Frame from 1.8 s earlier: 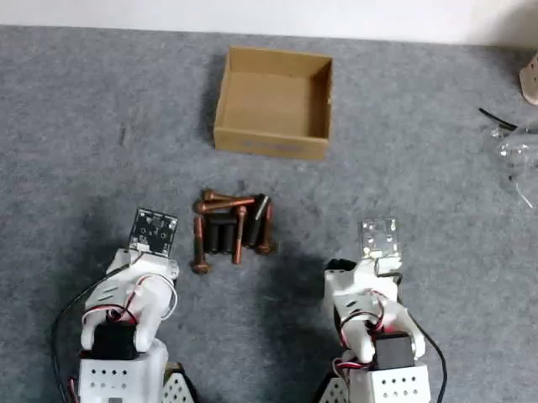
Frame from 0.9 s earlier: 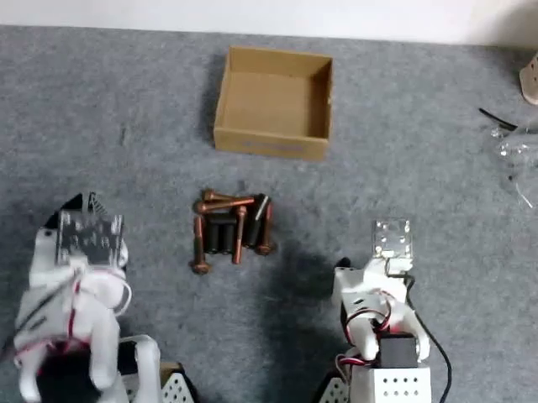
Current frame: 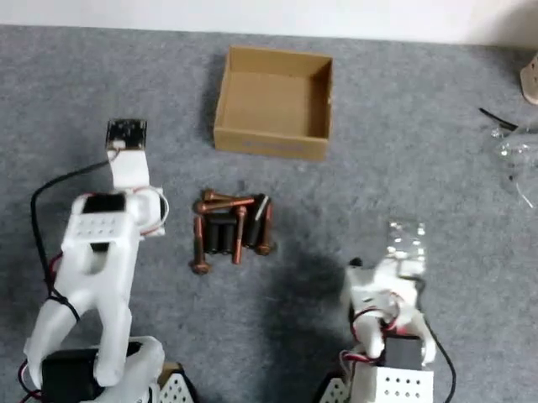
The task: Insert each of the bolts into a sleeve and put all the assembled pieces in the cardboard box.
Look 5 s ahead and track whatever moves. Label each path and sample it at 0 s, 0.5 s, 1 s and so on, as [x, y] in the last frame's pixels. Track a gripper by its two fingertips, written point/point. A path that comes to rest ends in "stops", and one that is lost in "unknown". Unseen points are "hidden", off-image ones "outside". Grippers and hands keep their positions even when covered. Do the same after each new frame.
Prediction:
right gripper: [352, 260]/[359, 259] [361, 254]/[368, 253] [330, 220]/[338, 218] [279, 212]/[291, 212] [259, 210]/[276, 214] [250, 205]/[273, 211] [250, 203]/[274, 210] [251, 207]/[274, 213] [253, 208]/[274, 214] stops

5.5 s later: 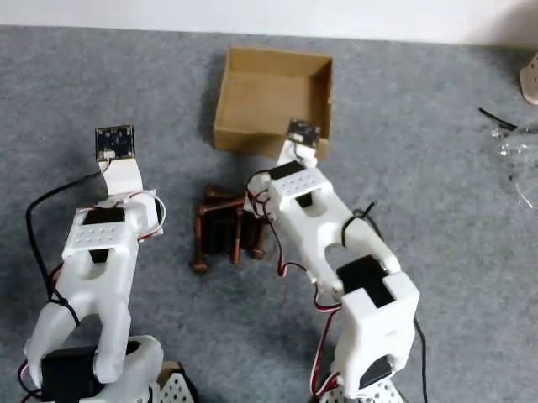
copper bolt: [262, 232] [277, 235] [283, 237] stops
black sleeve: [212, 238] [212, 238] [212, 238] [212, 238] [212, 238] [212, 238] [212, 238] [212, 238] [212, 238] [214, 252] [216, 268]
left gripper: [134, 217]/[145, 215] [134, 216]/[145, 214] [134, 216]/[145, 214] [134, 216]/[145, 214] [134, 216]/[145, 214] [134, 216]/[145, 214] [142, 215]/[153, 214] [164, 220]/[179, 220] [181, 228]/[202, 225] [190, 238]/[210, 236] [196, 248]/[214, 247]
right gripper: [261, 208]/[276, 213] [290, 216]/[305, 220] [314, 231]/[329, 234] [314, 240]/[329, 244] [311, 233]/[326, 238] [311, 231]/[326, 236] [314, 232]/[329, 237] stops

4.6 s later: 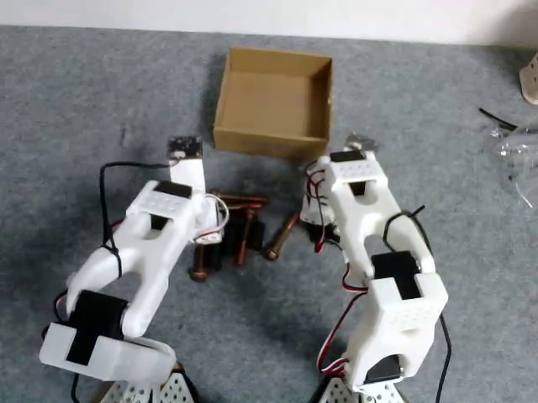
copper bolt with dark shank: [201, 253] [204, 253] [202, 253] [203, 253] [182, 226] [161, 200] [149, 199] [140, 204] [133, 207] [132, 205] [130, 197]
black sleeve: [214, 255] [217, 271] stops
left gripper: [192, 240]/[212, 238] [197, 250]/[214, 249] [193, 249]/[208, 249] [196, 247]/[208, 249] [174, 222]/[184, 228] [152, 196]/[160, 207] [138, 195]/[144, 206] [126, 198]/[131, 211] [117, 203]/[123, 215] [122, 210]/[139, 216] [122, 207]/[146, 207]

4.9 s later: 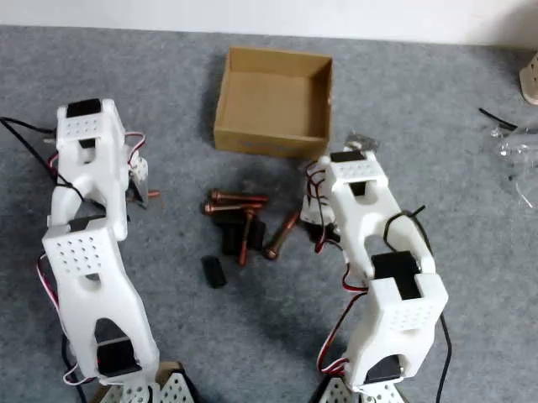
copper bolt with dark shank: [130, 197] [130, 196] [130, 193] [129, 186] [129, 186] [129, 188] [129, 188] [129, 187] [119, 175] [92, 143] [80, 183]
left gripper: [122, 207]/[146, 208] [122, 206]/[143, 200] [123, 206]/[139, 194] [124, 209]/[136, 193] [116, 186]/[127, 166] [126, 201]/[129, 176] [126, 200]/[129, 178] [127, 195]/[131, 179] [116, 181]/[122, 168] [84, 145]/[92, 134] [72, 184]/[82, 174]
right gripper: [316, 233]/[331, 238] [316, 233]/[331, 238] [316, 233]/[331, 238] [316, 233]/[331, 238] [316, 233]/[331, 238] [316, 233]/[331, 238] [316, 233]/[331, 238] [316, 233]/[331, 238] [316, 232]/[331, 237] [317, 226]/[333, 231] [320, 220]/[336, 224]

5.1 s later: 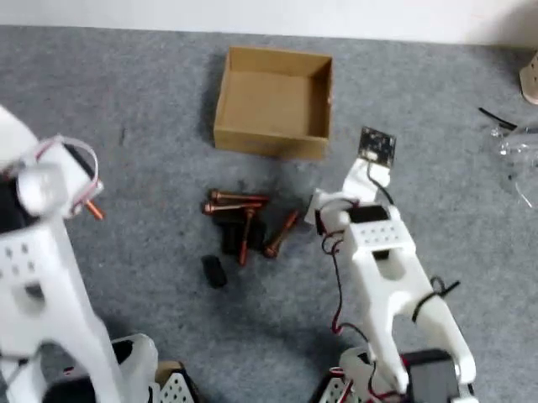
copper bolt with dark shank: [78, 195] [86, 210] [131, 196] [177, 182] [197, 186] [222, 199] [230, 206] [233, 214] [235, 220] [238, 234] [240, 238]
black sleeve: hidden [316, 209] [282, 222] [248, 236] [241, 240] [240, 242] stops
left gripper: [71, 196]/[81, 186] [79, 212]/[91, 202] [127, 198]/[140, 190] [175, 183]/[190, 178] [196, 188]/[213, 184] [221, 202]/[238, 198] [229, 209]/[245, 207] [231, 217]/[246, 215] [233, 223]/[248, 221] [222, 225]/[266, 229] [198, 207]/[245, 202]
right gripper: [321, 218]/[336, 222] [307, 210]/[324, 212] [273, 224]/[291, 220] [240, 239]/[257, 228] [232, 243]/[250, 231] [232, 245]/[250, 234] stops

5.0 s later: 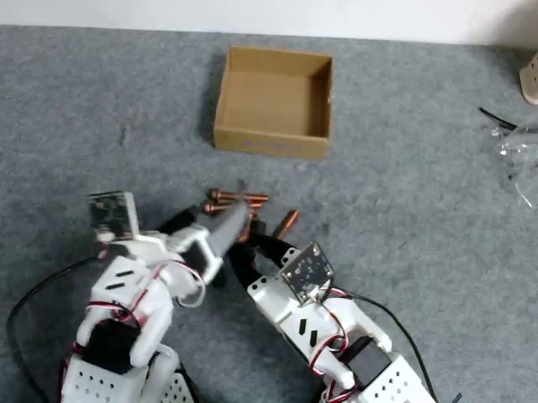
copper bolt with dark shank: [240, 238] [250, 227] [263, 217] [284, 208] [293, 213] [305, 216] [301, 182] [297, 147] [294, 119] [296, 115] [298, 112]
black sleeve: [241, 244] [250, 233] [263, 224] [284, 216] [293, 221] [305, 223] [302, 189] [299, 154] [296, 126] hidden hidden
left gripper: [198, 207]/[245, 202] [169, 193]/[177, 190] [161, 191]/[168, 190] [161, 199]/[168, 197] [162, 194]/[169, 192] stops
right gripper: [232, 247]/[250, 236] [241, 234]/[261, 223] [254, 225]/[272, 213] [274, 212]/[295, 204] [283, 217]/[303, 209] [296, 221]/[316, 214] [293, 188]/[312, 181] [290, 154]/[308, 148] [288, 127]/[306, 121] [290, 123]/[308, 118] [293, 119]/[310, 114]

